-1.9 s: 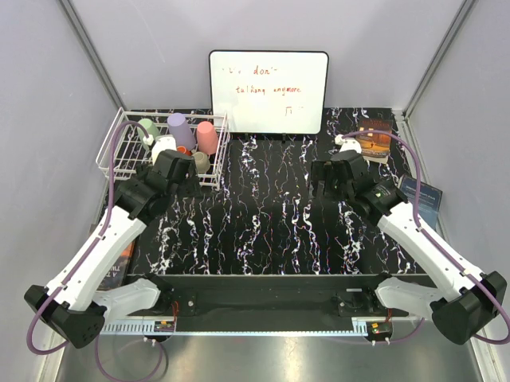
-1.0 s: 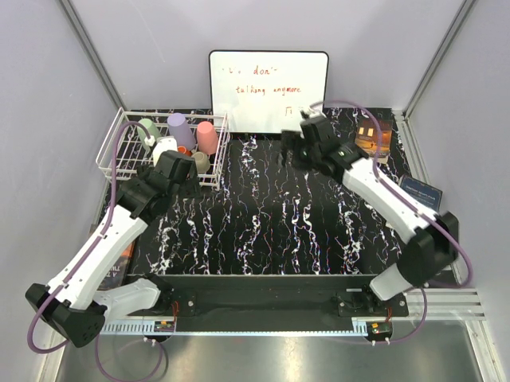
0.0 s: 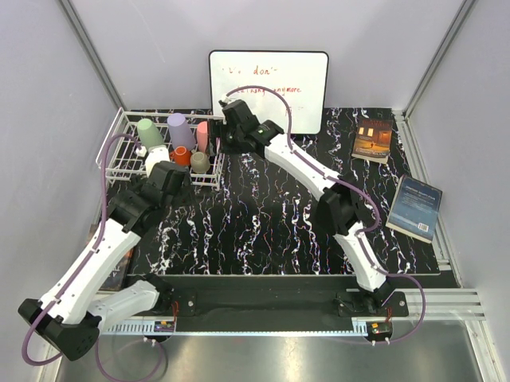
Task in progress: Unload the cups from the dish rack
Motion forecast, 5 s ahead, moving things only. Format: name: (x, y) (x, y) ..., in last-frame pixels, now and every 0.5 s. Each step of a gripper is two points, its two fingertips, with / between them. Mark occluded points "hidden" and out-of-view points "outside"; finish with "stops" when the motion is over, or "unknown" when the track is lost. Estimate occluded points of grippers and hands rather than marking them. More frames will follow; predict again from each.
white wire dish rack: (165, 150) (165, 150) (165, 150) (166, 153) (180, 163) (207, 173) (232, 180) (245, 181) (247, 183) (255, 186) (260, 187)
green cup: (150, 135) (150, 135) (150, 135) (150, 139) (159, 152) (185, 162) (209, 168) (223, 168) (225, 169) (229, 175) (231, 182)
large purple cup: (181, 131) (181, 131) (181, 131) (182, 134) (192, 145) (218, 155) (243, 161) (258, 163) (260, 164) stops
pink cup: (207, 138) (207, 138) (207, 138) (208, 139) (220, 147) (247, 155) (272, 162) (286, 167) (288, 169) (291, 167) (290, 162)
small orange mug: (181, 157) (181, 157) (181, 157) (183, 159) (198, 169) (225, 179) (249, 186) (261, 189) (263, 190) (269, 192) (274, 190)
small beige mug: (200, 162) (200, 162) (200, 162) (203, 164) (218, 172) (245, 182) (270, 190) (284, 194) (286, 196) (292, 194) (296, 189)
robot's left gripper: (157, 200)/(188, 193) (155, 207)/(186, 200) (155, 209)/(186, 202) (156, 209)/(187, 202) (159, 207)/(189, 200) (161, 206)/(191, 199) (160, 199)/(190, 192) (161, 196)/(188, 189) (182, 188)/(182, 187) (193, 199)/(193, 199) (206, 218)/(206, 218)
robot's right gripper: (207, 152)/(227, 151) (210, 161)/(224, 160) (213, 161)/(217, 161) (217, 161)/(218, 161) (238, 168)/(238, 168) (264, 181)/(264, 181) (302, 186)/(302, 186) (309, 192)/(309, 192) (310, 194)/(310, 194) (320, 191)/(320, 191) (323, 177)/(323, 177)

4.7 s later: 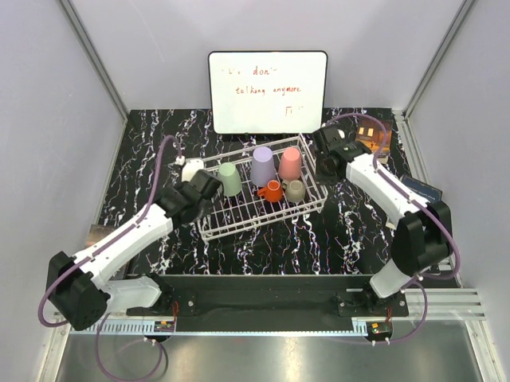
white wire dish rack: (259, 187) (260, 187) (261, 185) (251, 175) (238, 160) (240, 161) (244, 165) (249, 171) (254, 177) (260, 180) (260, 186)
green cup: (229, 179) (233, 184) (235, 188) (228, 178) (214, 161) (216, 163) (221, 165) (227, 169) (233, 173) (236, 179) (236, 188)
large purple cup: (263, 166) (263, 166) (264, 166) (259, 160) (249, 148) (251, 150) (254, 154) (263, 160) (269, 167) (272, 171) (271, 175)
pink cup: (290, 164) (289, 161) (288, 158) (282, 152) (273, 143) (276, 146) (280, 151) (290, 160) (296, 167) stops
small orange mug: (272, 191) (275, 189) (278, 188) (272, 182) (257, 172) (259, 175) (261, 178) (269, 186) (273, 194) (279, 197) (282, 200)
small beige mug: (295, 191) (297, 187) (300, 183) (293, 177) (279, 170) (281, 173) (284, 178) (291, 188) (296, 196) (302, 197) (303, 197)
robot's left gripper: (199, 209)/(199, 209) (212, 221)/(213, 221) (218, 223)/(218, 223) (276, 256)/(276, 256) (255, 238)/(279, 249) (207, 195)/(238, 191) (165, 180)/(194, 167) (173, 178)/(200, 169) (181, 169)/(199, 163) (200, 174)/(200, 174) (194, 188)/(195, 188)
robot's right gripper: (322, 183)/(322, 183) (324, 172)/(324, 172) (326, 170)/(326, 170) (302, 159)/(302, 159) (299, 160)/(299, 160) (299, 163)/(302, 164) (304, 172)/(304, 172) (311, 182)/(311, 182) (316, 192)/(316, 192) (319, 195)/(326, 196) (315, 181)/(338, 189)

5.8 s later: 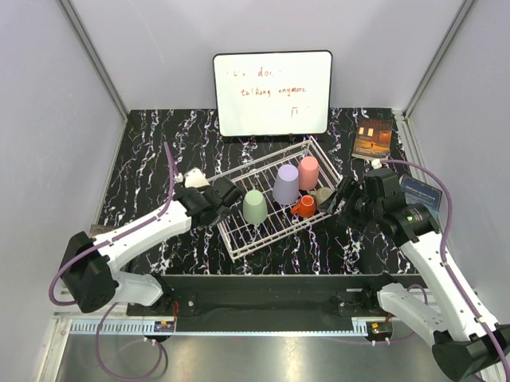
white wire dish rack: (274, 197) (274, 197) (274, 197) (275, 198) (279, 204) (280, 207) (280, 208) (280, 208) (280, 209) (277, 208) (273, 206)
green cup: (255, 207) (255, 207) (255, 207) (256, 209) (265, 217) (269, 220) (270, 222) (270, 222) (271, 223) (273, 223) (275, 223)
large purple cup: (286, 185) (286, 185) (286, 185) (286, 186) (293, 190) (295, 192) (296, 192) (296, 193) (296, 193) (287, 190) (277, 185)
pink cup: (308, 173) (307, 172) (306, 172) (307, 172) (311, 176) (313, 177) (313, 177) (313, 177) (313, 177) (297, 171) (277, 164)
small orange mug: (304, 206) (304, 206) (304, 205) (306, 206) (314, 209) (317, 210) (317, 210) (317, 210) (318, 210) (311, 200) (301, 188)
small beige mug: (324, 198) (323, 197) (323, 196) (324, 196) (330, 198) (332, 198) (332, 198) (332, 198) (333, 198) (321, 186) (305, 171)
robot's left gripper: (219, 215)/(219, 215) (219, 216)/(219, 216) (219, 217)/(219, 216) (217, 223)/(233, 212) (205, 207)/(233, 197) (204, 176)/(233, 180) (218, 170)/(239, 181) (231, 173)/(249, 185) (243, 190)/(244, 191) (239, 202)/(239, 202) (233, 217)/(233, 217)
robot's right gripper: (319, 207)/(337, 219) (316, 216)/(333, 228) (309, 213)/(316, 218) (313, 215)/(317, 218) (325, 220)/(329, 222) (329, 219)/(334, 221) (329, 220)/(334, 221) (329, 220)/(334, 221) (329, 220)/(334, 221) (329, 215)/(333, 216) (317, 190)/(319, 191)

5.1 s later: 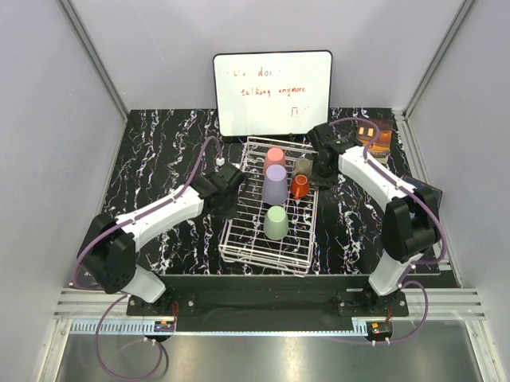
white wire dish rack: (273, 206) (274, 197) stops
green cup: (276, 223) (279, 213) (279, 211) (279, 211) (279, 211) (279, 211) (277, 211) (277, 208) (274, 184) (272, 169) (263, 165)
large purple cup: (275, 185) (273, 176) stops
small orange mug: (300, 186) (297, 175) (296, 174) (296, 174) (296, 174) (296, 174) (296, 174) (296, 174) hidden (296, 174) (296, 174)
small beige mug: (302, 169) (298, 158) (296, 156) (296, 156) (296, 156) (296, 156) (296, 156) (296, 156) hidden (296, 156) hidden
robot's left gripper: (232, 217)/(232, 217) (236, 212)/(236, 212) (234, 210)/(242, 210) (225, 182)/(247, 182) (191, 184)/(220, 180) (193, 192)/(223, 189) (192, 197)/(222, 194) (192, 200)/(221, 197) (192, 198)/(222, 195) (212, 175)/(235, 170) (240, 167)/(253, 166)
robot's right gripper: (316, 189)/(318, 190) (314, 179)/(314, 179) (313, 176)/(315, 176) (299, 165)/(322, 168) (284, 194)/(310, 191) (270, 207)/(296, 202) (266, 213)/(292, 207) (271, 212)/(289, 207) (272, 185)/(293, 182) (278, 167)/(291, 172) (265, 165)/(267, 171)

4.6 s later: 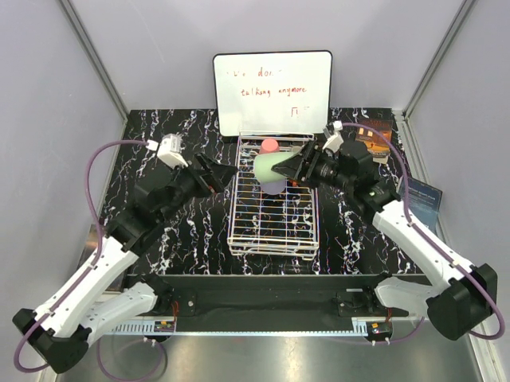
green cup: (272, 167) (262, 165) (254, 164) (223, 158) (170, 160) (164, 160) (168, 166) (169, 165) (169, 165) hidden hidden
robot's left gripper: (216, 173)/(237, 168) (242, 166)/(253, 165) (257, 163)/(257, 163) (228, 153)/(229, 153) (178, 160)/(179, 160) (173, 155)/(174, 155) (179, 162)/(180, 162) (170, 162)/(185, 155) (165, 131)/(192, 117) (173, 185)/(202, 176) (173, 188)/(202, 180)
robot's right gripper: (274, 168)/(285, 174) (265, 165)/(267, 171) (263, 169)/(264, 176) (276, 162)/(290, 165) (299, 165)/(326, 170) (309, 172)/(338, 177) (307, 175)/(336, 179) (307, 176)/(336, 180) (294, 172)/(322, 173) (267, 161)/(295, 156) (263, 167)/(289, 162)

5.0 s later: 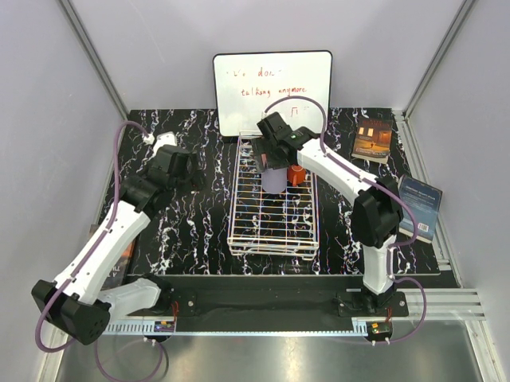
large purple cup: (274, 174) (272, 173) (281, 145) (267, 171) (262, 166) (259, 164) (245, 164) (196, 184) (166, 196) stops
robot's left gripper: (173, 189)/(202, 180) (176, 189)/(205, 181) (200, 182)/(224, 172) (236, 165)/(249, 158) (252, 164)/(256, 162) (262, 165)/(262, 165) (246, 161)/(247, 161) (183, 174)/(184, 174) (180, 200)/(182, 200) (181, 197)/(183, 197) (172, 187)/(186, 183)
robot's right gripper: (263, 168)/(288, 163) (265, 168)/(283, 164) (288, 138)/(304, 141) (273, 160)/(279, 168) (266, 158)/(269, 166) (267, 157)/(268, 166) (276, 152)/(289, 158) (299, 158)/(324, 164) (300, 168)/(326, 174) (301, 173)/(326, 179) (300, 172)/(325, 178)

